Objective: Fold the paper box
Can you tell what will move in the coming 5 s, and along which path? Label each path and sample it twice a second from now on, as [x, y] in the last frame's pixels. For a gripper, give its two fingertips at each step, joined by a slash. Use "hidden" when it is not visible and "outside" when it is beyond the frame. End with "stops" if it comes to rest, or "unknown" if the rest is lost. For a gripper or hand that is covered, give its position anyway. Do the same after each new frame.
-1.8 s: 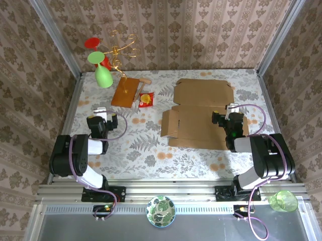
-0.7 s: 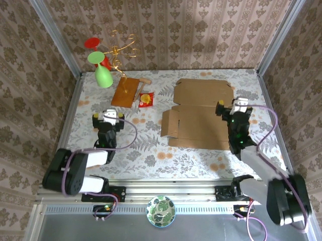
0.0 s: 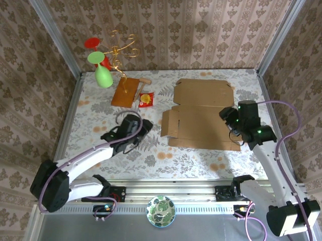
brown cardboard box: [204, 115] [204, 115] [206, 113] [209, 112] [210, 110] [207, 106] [204, 103] [206, 94] [208, 90] [207, 92] [200, 105]
robot's left gripper: [143, 133]/[150, 125] [164, 142]/[169, 131] [168, 134]/[169, 131] [172, 123]/[172, 123] [173, 124]/[173, 124] [172, 122]/[172, 122] [172, 121]/[172, 121] [169, 120]/[170, 114] [146, 105]/[150, 98] [137, 91]/[142, 85] [152, 89]/[157, 83]
robot's right gripper: [223, 113]/[229, 121] [209, 126]/[213, 137] [208, 128]/[211, 139] [207, 136]/[209, 150] [205, 132]/[207, 142] [207, 127]/[208, 132] [209, 123]/[209, 127] [211, 113]/[211, 113] [220, 61]/[220, 61] [205, 58]/[205, 58] [200, 79]/[200, 79]

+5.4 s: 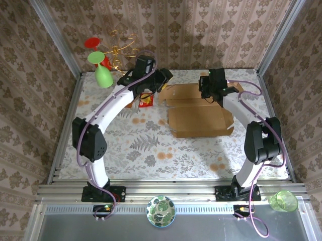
brown cardboard box: [200, 108] [201, 108] [201, 109] [204, 111] [206, 113] [206, 113] [206, 113] [206, 118] [207, 121] [208, 118] [208, 116]
robot's left gripper: [166, 84]/[171, 77] [171, 88]/[176, 82] [177, 84]/[178, 83] [164, 92]/[168, 88] [173, 118]/[178, 114] [171, 110]/[177, 108] [170, 109]/[176, 106] [175, 106]/[182, 104] [177, 109]/[183, 106] [174, 114]/[181, 110] [180, 105]/[186, 102]
robot's right gripper: [200, 83]/[200, 84] [200, 82]/[200, 82] [200, 82]/[200, 83] [204, 85]/[204, 85] [207, 90]/[207, 90] [207, 85]/[207, 85] [206, 81]/[206, 81] [207, 82]/[207, 83] [208, 85]/[208, 85] [208, 81]/[208, 81] [207, 81]/[207, 81]

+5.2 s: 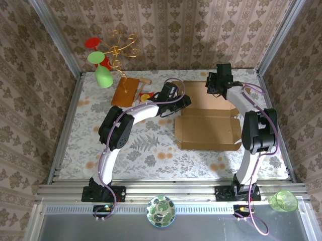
robot's left gripper: [184, 106]/[190, 102] [182, 105]/[189, 102] [160, 94]/[164, 92] [164, 101]/[167, 101] [176, 105]/[178, 106] [178, 106]/[181, 108] [179, 106]/[184, 108] [178, 104]/[184, 106] [178, 101]/[185, 102] [177, 100]/[183, 100] [177, 99]/[178, 99]
robot's right gripper: [207, 81]/[207, 81] [208, 81]/[207, 82] [207, 82]/[207, 82] [207, 85]/[207, 85] [207, 83]/[207, 83] [206, 85]/[206, 85] [206, 86]/[206, 86] [207, 86]/[207, 86] [204, 86]/[204, 86] stops

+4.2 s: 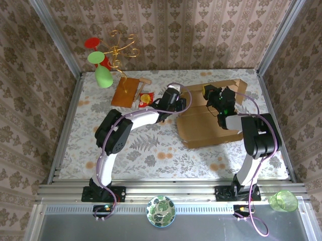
brown cardboard box: [211, 113] [209, 113] [206, 113] [201, 113] [191, 116] [189, 118] [189, 118] [189, 120] stops
robot's left gripper: [177, 100]/[183, 101] [176, 99]/[181, 100] [176, 99]/[177, 99] [170, 98]/[171, 98] [159, 99]/[160, 100] [160, 101]/[161, 101] stops
robot's right gripper: [203, 86]/[203, 86] [202, 86]/[202, 86] [202, 85]/[201, 86] [213, 79]/[211, 88] [227, 76]/[228, 82] [214, 83]/[216, 89] [212, 86]/[213, 90] [222, 95]/[225, 103] [217, 114]/[222, 121] [213, 106]/[218, 113] [204, 106]/[209, 113]

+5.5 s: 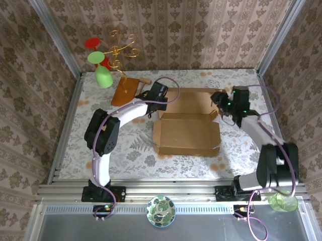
brown cardboard box: [188, 122] [185, 121] [182, 121] stops
robot's right gripper: [212, 97]/[217, 103] [233, 93]/[235, 96] [220, 105]/[222, 107] [213, 107]/[216, 108] [227, 103]/[231, 106] [215, 102]/[217, 104] [211, 103]/[213, 104] [207, 103]/[209, 104] [206, 102]/[210, 104] [202, 101]/[208, 102] [204, 103]/[207, 103]

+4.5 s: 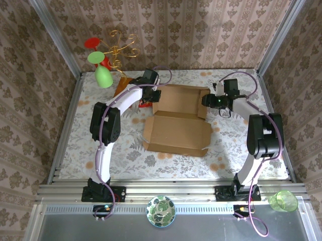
brown cardboard box: [179, 120] [180, 121] [180, 121] [180, 122] [181, 123] [181, 123] [182, 123] [182, 123] [183, 123] stops
robot's left gripper: [155, 99]/[156, 99] [156, 99]/[156, 99] [157, 99]/[158, 99] [156, 99]/[159, 100] [154, 100]/[160, 102] [157, 101]/[163, 101] [159, 101]/[160, 101] [159, 100]/[161, 101] [159, 102]/[165, 104] [160, 102]/[168, 103] [161, 102]/[169, 103]
robot's right gripper: [202, 101]/[208, 102] [204, 103]/[207, 103] [208, 104]/[209, 104] [208, 104]/[209, 104] [207, 104]/[208, 104] [208, 104]/[208, 104] [208, 104]/[209, 104] stops

